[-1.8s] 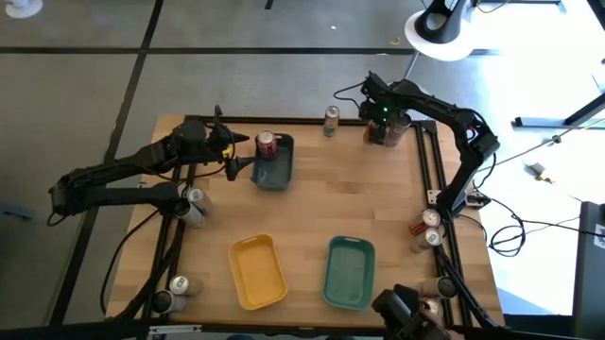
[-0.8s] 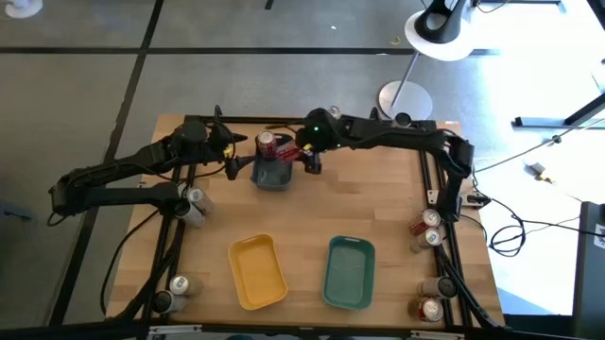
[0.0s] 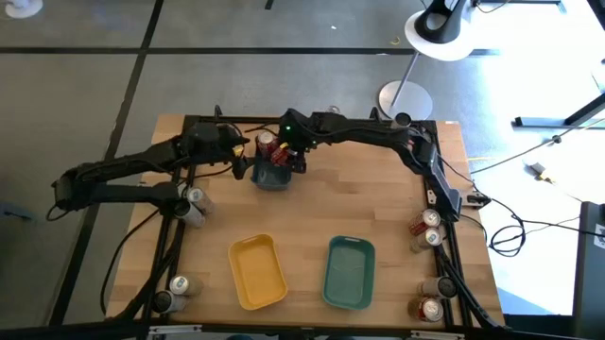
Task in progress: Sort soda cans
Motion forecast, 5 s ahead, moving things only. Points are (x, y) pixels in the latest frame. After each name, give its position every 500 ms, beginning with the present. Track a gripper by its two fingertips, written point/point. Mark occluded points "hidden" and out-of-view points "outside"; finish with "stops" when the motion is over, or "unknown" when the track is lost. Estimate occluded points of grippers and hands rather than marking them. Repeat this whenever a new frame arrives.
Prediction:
robot's left gripper: (250, 142)/(260, 158) (255, 150)/(266, 165) (259, 153)/(268, 165) (264, 155)/(268, 161) (267, 158)/(270, 162) (267, 157)/(269, 162) (259, 154)/(261, 158) stops
robot's right gripper: (288, 160)/(290, 144) (289, 159)/(291, 143) (291, 164)/(292, 148) (284, 161)/(285, 145) (276, 158)/(277, 142) (276, 157)/(278, 140) (278, 162)/(280, 147) (283, 158)/(286, 142) (283, 160)/(287, 139) (290, 153)/(293, 132) (334, 177)/(337, 154)

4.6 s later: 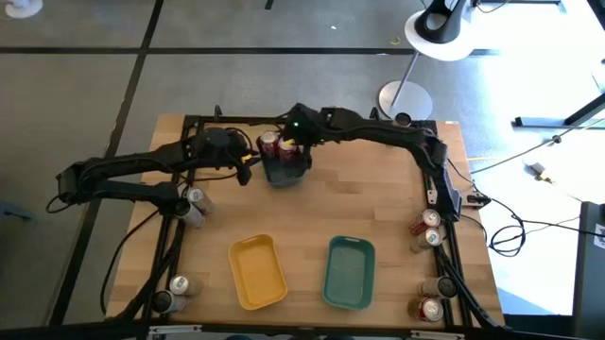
robot's right gripper: (293, 155)/(297, 132) (343, 182)/(347, 159) (372, 179)/(383, 157) (396, 189)/(416, 177) (410, 206)/(426, 191) (416, 221)/(427, 201) (428, 229)/(437, 208) (426, 227)/(435, 207) (425, 229)/(434, 209) (424, 233)/(433, 212) (423, 233)/(430, 212)

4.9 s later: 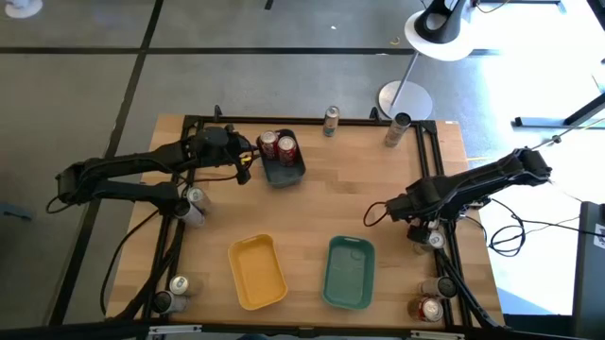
red soda can: (423, 226) (423, 227) (408, 221) (377, 209) (347, 198) (336, 198) (344, 199) (349, 200) (341, 198) stops
robot's right gripper: (422, 233)/(430, 212) (423, 231)/(429, 215) (405, 225)/(410, 208) (381, 211)/(389, 197) (347, 201)/(355, 187) (336, 206)/(345, 193) (348, 203)/(358, 189) (347, 204)/(356, 189) (337, 203)/(346, 186) (343, 187)/(351, 165) (345, 185)/(357, 167)

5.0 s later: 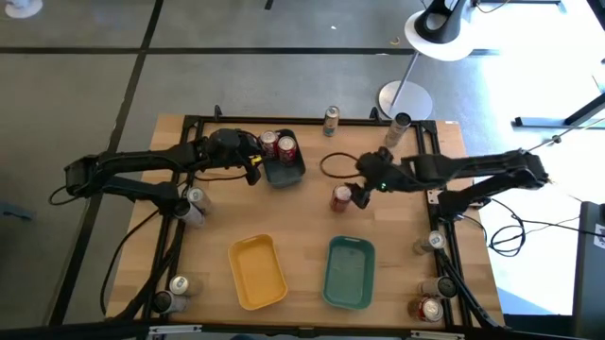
red soda can: (340, 198) (340, 198) (340, 198) (340, 198) (340, 198) (338, 198) (328, 184) (313, 165) (304, 165) (296, 166) (295, 165)
robot's right gripper: (345, 185)/(357, 167) (339, 192)/(351, 176) (339, 196)/(350, 179) (339, 203)/(347, 185) (334, 201)/(343, 183) (333, 200)/(341, 186) (319, 190)/(326, 176) (298, 155)/(308, 142) (285, 158)/(295, 146) (286, 165)/(296, 152) (286, 168)/(297, 154)

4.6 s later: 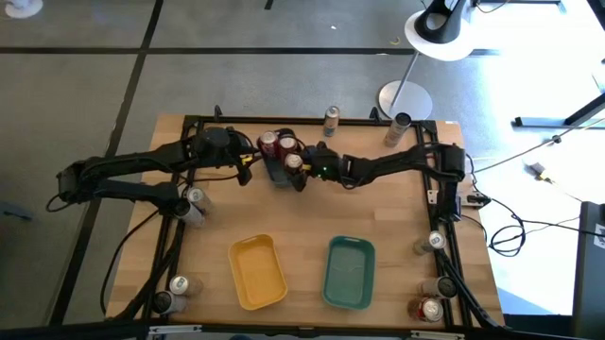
robot's right gripper: (286, 165)/(296, 153) (285, 168)/(297, 153) (296, 167)/(308, 147) (341, 205)/(349, 182) (347, 219)/(349, 193) (394, 275)/(384, 246) (433, 315)/(420, 285) (432, 320)/(420, 291) (429, 328)/(418, 298) (422, 328)/(411, 298) (416, 337)/(406, 306)

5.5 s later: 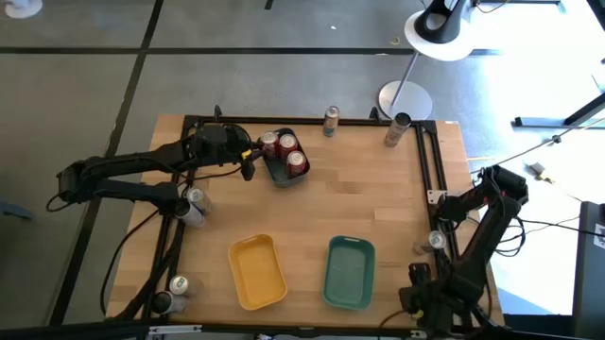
robot's left gripper: (263, 146)/(266, 151) (263, 146)/(266, 151) (263, 146)/(266, 151) (263, 146)/(266, 151) (263, 146)/(266, 151) (263, 146)/(266, 151) (263, 146)/(266, 151) (267, 159)/(269, 165) (276, 180)/(276, 188) (285, 199)/(285, 199) (290, 205)/(290, 206)
robot's right gripper: (421, 319)/(414, 289) (436, 320)/(422, 291) (431, 315)/(419, 288) (429, 315)/(422, 287) (429, 313)/(423, 293) (416, 309)/(412, 289) (383, 280)/(384, 258) (321, 213)/(324, 193) (307, 210)/(311, 192) stops

